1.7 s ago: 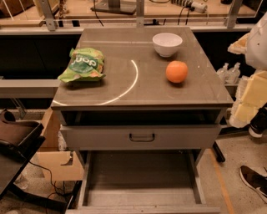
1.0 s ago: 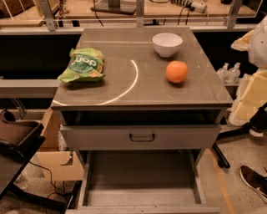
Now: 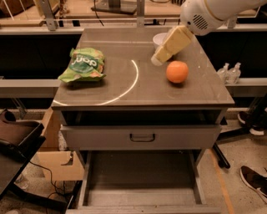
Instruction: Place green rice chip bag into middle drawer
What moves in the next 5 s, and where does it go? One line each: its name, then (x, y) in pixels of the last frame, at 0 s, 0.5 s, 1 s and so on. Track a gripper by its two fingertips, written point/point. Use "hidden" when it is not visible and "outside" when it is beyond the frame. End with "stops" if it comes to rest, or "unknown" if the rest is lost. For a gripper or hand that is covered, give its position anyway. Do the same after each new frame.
robot gripper: (155, 62)/(177, 20) (142, 55)/(166, 19) (130, 59)/(154, 26) (116, 65)/(140, 34) (102, 65)/(127, 38) (86, 66)/(115, 41) (78, 67)/(109, 44) (75, 67)/(108, 46) (71, 66)/(109, 48) (68, 62)/(112, 50) (63, 61)/(111, 53)

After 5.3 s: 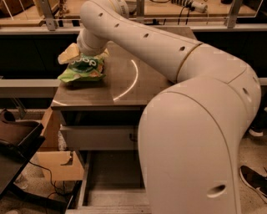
green rice chip bag: (84, 66) (86, 67) (88, 67) (88, 67) (89, 66) (89, 66) (89, 66) (95, 58) (108, 59) (125, 64) (141, 69)
robot gripper: (60, 61)/(108, 55) (67, 67)/(110, 62) (72, 69)/(109, 64) (75, 69)/(107, 64) (76, 69)/(106, 64) (77, 69)/(105, 64) (77, 69)/(104, 64) (82, 61)/(108, 56) (95, 61)/(117, 56) (111, 65)/(128, 58) (127, 69)/(140, 61)

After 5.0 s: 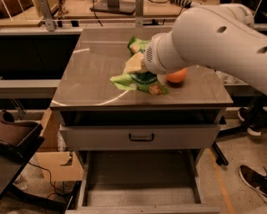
green rice chip bag: (141, 69) (160, 91) (177, 110) (188, 124) (191, 131) (185, 143) (179, 165) (178, 175) (176, 177) (167, 174) (157, 169)
robot gripper: (127, 69)/(140, 61) (146, 89)/(154, 82) (163, 107)/(168, 100) (173, 121)/(178, 114) (175, 127)/(180, 120) (171, 139)/(176, 134) (166, 160)/(171, 155) (166, 171)/(170, 166) (164, 175)/(169, 169) (156, 171)/(161, 165) (147, 166)/(152, 161)

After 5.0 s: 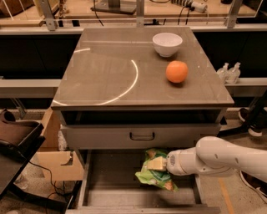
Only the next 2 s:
green rice chip bag: (157, 169) (151, 174) (148, 176) (147, 178) (146, 179)
robot gripper: (147, 166)/(152, 161) (141, 171)/(146, 166) (139, 173)/(144, 168) (138, 174)/(143, 169) (138, 176)/(143, 171)

